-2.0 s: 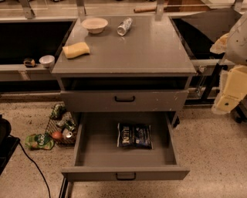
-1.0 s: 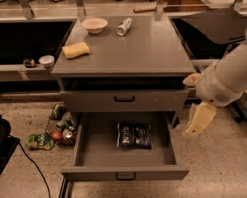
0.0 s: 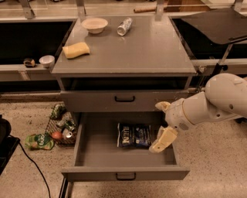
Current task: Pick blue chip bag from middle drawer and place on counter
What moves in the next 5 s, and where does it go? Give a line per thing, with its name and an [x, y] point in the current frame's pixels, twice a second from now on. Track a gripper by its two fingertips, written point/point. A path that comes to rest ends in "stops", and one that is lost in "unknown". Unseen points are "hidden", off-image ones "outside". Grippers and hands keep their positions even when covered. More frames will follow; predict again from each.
blue chip bag: [135, 136] [135, 136] [135, 136] [135, 136] [135, 136] [135, 136] [135, 136] [135, 136] [135, 137] [136, 137] [141, 137]
robot gripper: [156, 106]/[151, 150] [153, 113]/[148, 155] [148, 122]/[143, 160] [145, 127]/[139, 161] [144, 129]/[138, 161] [140, 126]/[135, 157] [137, 122]/[132, 154] [133, 123]/[128, 151] [132, 126]/[127, 147] [131, 129]/[127, 143] [134, 131]/[132, 139]

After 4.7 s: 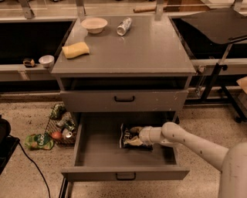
blue chip bag: [136, 137] [144, 138] [150, 135] [153, 132] [157, 123] [164, 107] [171, 84] [172, 81] [169, 58] [164, 36] [157, 30]
robot gripper: [130, 130]/[127, 142] [136, 132]/[135, 137] [141, 131]/[141, 134] [144, 129]/[144, 132] [147, 122]/[147, 126] [152, 108]/[152, 112] [157, 86]/[157, 92] [157, 84]/[157, 90] [154, 64]/[154, 71] [149, 44]/[150, 51] [143, 38]/[144, 45]

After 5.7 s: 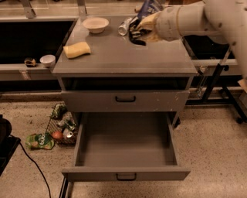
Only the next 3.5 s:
blue chip bag: [147, 21] [127, 25] [112, 29] [110, 34] [108, 39] [109, 38] [111, 41] [113, 44]
robot gripper: [134, 30]/[135, 38] [118, 33]/[121, 41] [105, 38]/[109, 45] [103, 43]/[107, 49] [102, 47]/[106, 54] [103, 46]/[108, 53] [100, 38]/[119, 56] [96, 31]/[129, 60]

